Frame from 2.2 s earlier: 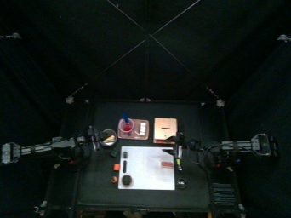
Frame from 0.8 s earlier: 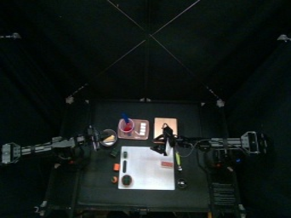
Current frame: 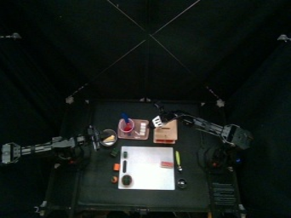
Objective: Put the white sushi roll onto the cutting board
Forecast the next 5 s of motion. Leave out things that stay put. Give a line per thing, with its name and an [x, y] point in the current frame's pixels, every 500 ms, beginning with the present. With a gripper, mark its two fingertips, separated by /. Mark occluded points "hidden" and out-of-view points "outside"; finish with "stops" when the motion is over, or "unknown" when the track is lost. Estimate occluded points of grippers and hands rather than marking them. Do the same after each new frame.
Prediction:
white sushi roll: [143, 129] [143, 129] [143, 129] [143, 129] [143, 129] [143, 129] [143, 129] [143, 128] [144, 127] [144, 126] [145, 138]
robot's right gripper: [147, 128]/[152, 125] [138, 130]/[146, 128] [138, 128]/[147, 126] [137, 126]/[145, 125] [137, 126]/[145, 125] [137, 127]/[146, 126] [138, 127]/[146, 126] [138, 127]/[145, 127] [136, 126]/[143, 125] [138, 123]/[146, 123] [140, 131]/[148, 129]

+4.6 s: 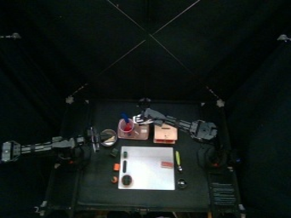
white sushi roll: [144, 126] [145, 141] [146, 156] [148, 166] [150, 166] [149, 166] [149, 167] [148, 168] stops
robot's right gripper: [138, 123]/[146, 122] [141, 137]/[149, 135] [143, 159]/[152, 157] [143, 164]/[151, 163] [145, 164]/[153, 164] [144, 164]/[153, 163] [143, 166]/[153, 165] [143, 170]/[150, 170] [141, 171]/[151, 170] [143, 166]/[153, 164] [155, 157]/[162, 152]

